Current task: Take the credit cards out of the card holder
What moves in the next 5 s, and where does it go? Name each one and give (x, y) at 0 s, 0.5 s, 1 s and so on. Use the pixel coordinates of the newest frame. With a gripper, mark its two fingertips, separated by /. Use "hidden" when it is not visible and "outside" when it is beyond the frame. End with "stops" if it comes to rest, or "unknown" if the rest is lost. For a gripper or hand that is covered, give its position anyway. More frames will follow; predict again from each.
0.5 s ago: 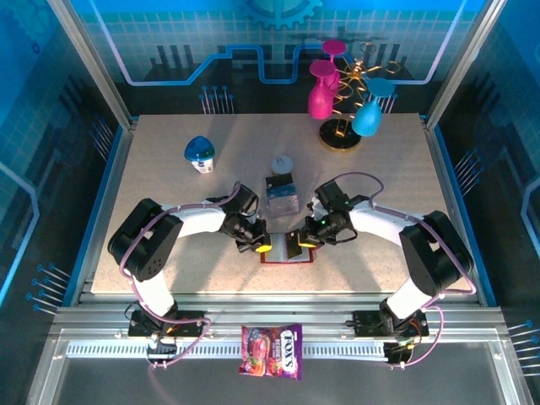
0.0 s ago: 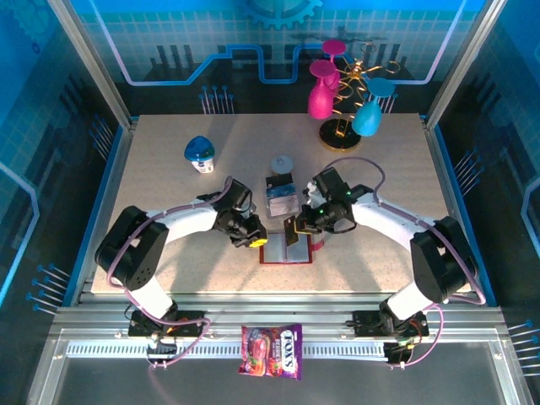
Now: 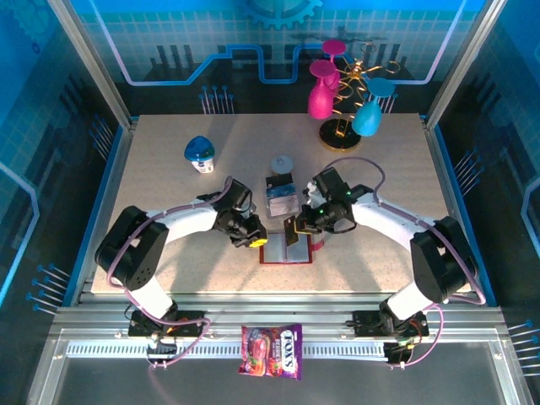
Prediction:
black credit card: (291, 230) (287, 205) (283, 180) (280, 177) stops
robot's left gripper: (263, 243)/(266, 241) (251, 232)/(255, 230) (246, 231)/(249, 229) (242, 235)/(246, 232) (240, 235)/(244, 232) (240, 235)/(244, 232) (228, 232)/(241, 223) (200, 212)/(226, 202) (167, 203)/(197, 197) (167, 198)/(196, 193) (174, 191)/(202, 189)
robot's right gripper: (297, 230)/(297, 230) (295, 196)/(295, 195) (290, 173)/(290, 172) (286, 171)/(286, 171) (286, 180)/(285, 176) (286, 174)/(286, 165) (291, 182)/(298, 154) (321, 187)/(342, 167) (354, 197)/(382, 193) (354, 188)/(382, 186) (351, 191)/(379, 188)

